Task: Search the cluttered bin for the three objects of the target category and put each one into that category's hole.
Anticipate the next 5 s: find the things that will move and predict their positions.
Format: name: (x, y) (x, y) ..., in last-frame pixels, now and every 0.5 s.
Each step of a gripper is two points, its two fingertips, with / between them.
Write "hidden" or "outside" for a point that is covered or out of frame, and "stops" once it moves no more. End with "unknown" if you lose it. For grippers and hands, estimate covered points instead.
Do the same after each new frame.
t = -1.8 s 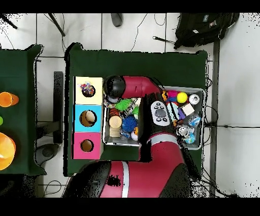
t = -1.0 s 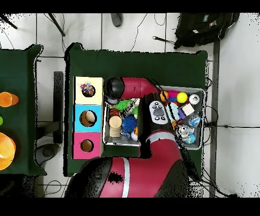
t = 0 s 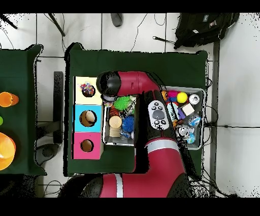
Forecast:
multicolored polka-dot cloth: (116, 98) (115, 96) (115, 96) (115, 95) (115, 96) (114, 96) (114, 95) (113, 94) (111, 92) (104, 90) (94, 90)
gripper: (115, 90)/(115, 90) (115, 88)/(115, 88) (115, 86)/(115, 86) (115, 86)/(115, 86) (114, 90)/(114, 90) (111, 92)/(111, 92) (107, 92)/(107, 92) (106, 89)/(106, 89) (103, 87)/(103, 87) (97, 86)/(97, 86) (89, 85)/(89, 85)

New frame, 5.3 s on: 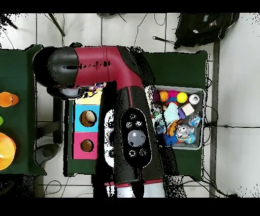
multicolored polka-dot cloth: (91, 89) (89, 90) (90, 92) (92, 94) (95, 95) (100, 96) (105, 99) (104, 99) (102, 100) (98, 102) (97, 103)
gripper: (87, 85)/(87, 85) (86, 84)/(86, 84) (88, 86)/(88, 86) (89, 90)/(89, 90) (90, 90)/(90, 90) (96, 91)/(96, 91) (99, 95)/(99, 95) (99, 94)/(99, 94) (97, 95)/(97, 95) (95, 97)/(95, 97) (95, 99)/(95, 99)

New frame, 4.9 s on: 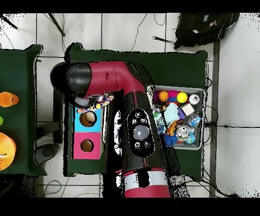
multicolored polka-dot cloth: (97, 103) (95, 102) (92, 101) (86, 97) (82, 97) (84, 97) (89, 97) (92, 98) (92, 99) (92, 100) (93, 102)
gripper: (95, 99)/(95, 99) (95, 100)/(95, 100) (92, 96)/(92, 96) (87, 89)/(87, 89) (82, 87)/(82, 87) (85, 87)/(85, 87) (93, 86)/(93, 86) (95, 88)/(95, 88) (94, 90)/(94, 90) (92, 91)/(92, 91) (91, 95)/(91, 95)

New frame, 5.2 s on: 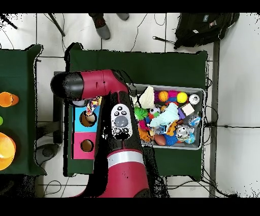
multicolored polka-dot cloth: (93, 103) (92, 103) (89, 103) (87, 102) (88, 100) (88, 100) (87, 101) stops
gripper: (91, 95)/(91, 95) (91, 95)/(91, 95) (89, 94)/(89, 94) (87, 93)/(87, 93) (86, 91)/(91, 92) (86, 91)/(93, 92) (89, 91)/(89, 91) (87, 91)/(87, 91) (87, 91)/(87, 91) (87, 90)/(87, 90) (83, 88)/(87, 88)

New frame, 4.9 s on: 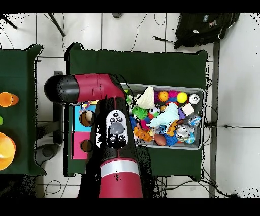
gripper: (84, 88)/(87, 88) (81, 86)/(90, 88) (81, 86)/(90, 88) (81, 88)/(90, 90) (85, 90)/(94, 92) (94, 90)/(96, 91) (96, 88)/(96, 88) (97, 87)/(97, 87) (102, 82)/(102, 82) (102, 85)/(102, 85) (99, 88)/(99, 88)

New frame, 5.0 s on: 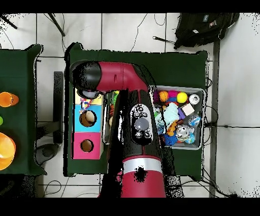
gripper: (99, 88)/(99, 88) (100, 87)/(100, 87) (100, 85)/(100, 85) (100, 89)/(100, 89) (100, 91)/(100, 91) (100, 95)/(100, 95) (96, 94)/(96, 94) (90, 95)/(90, 95) (89, 95)/(89, 95) (89, 95)/(89, 95) (90, 92)/(90, 92)

